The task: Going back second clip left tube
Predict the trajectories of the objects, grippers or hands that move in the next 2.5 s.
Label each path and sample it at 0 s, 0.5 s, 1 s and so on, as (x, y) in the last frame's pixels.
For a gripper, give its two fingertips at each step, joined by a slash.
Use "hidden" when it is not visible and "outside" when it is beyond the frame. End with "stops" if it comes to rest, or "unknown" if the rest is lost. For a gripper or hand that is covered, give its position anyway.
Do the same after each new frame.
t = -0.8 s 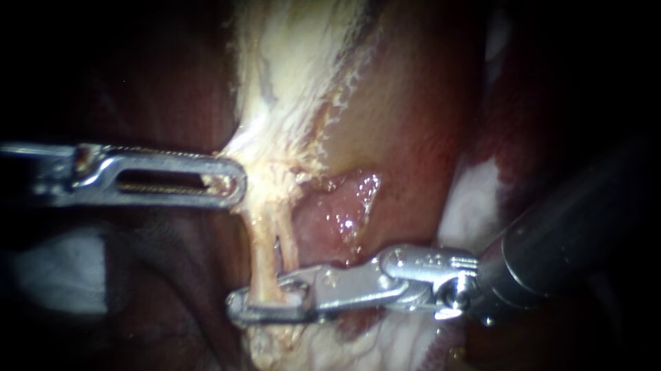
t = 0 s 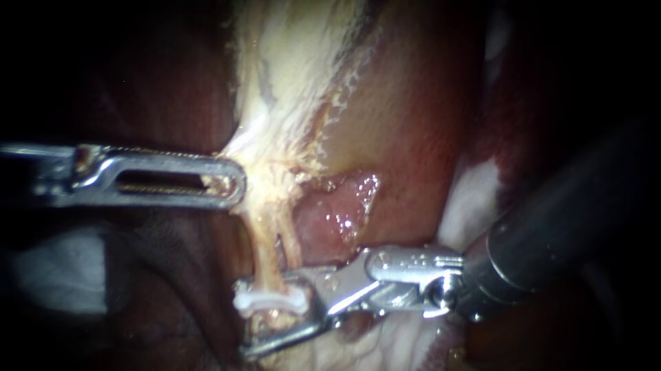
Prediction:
white surgical clip: (271, 301) (272, 297) (272, 295) (274, 296) (287, 296) (295, 296)
pale gallbladder with tubes: (289, 113) (289, 113) (289, 113) (292, 113) (305, 113) (313, 113)
left gripper: (246, 185)/(240, 177) (245, 185)/(238, 177) (244, 185)/(237, 177) (248, 185)/(242, 177) (277, 185)/(272, 177) (294, 184)/(289, 177)
right gripper: (238, 285)/(244, 353) (269, 277)/(280, 347) (310, 259)/(324, 332) (377, 207)/(388, 289) (396, 197)/(408, 280) (407, 191)/(419, 274)

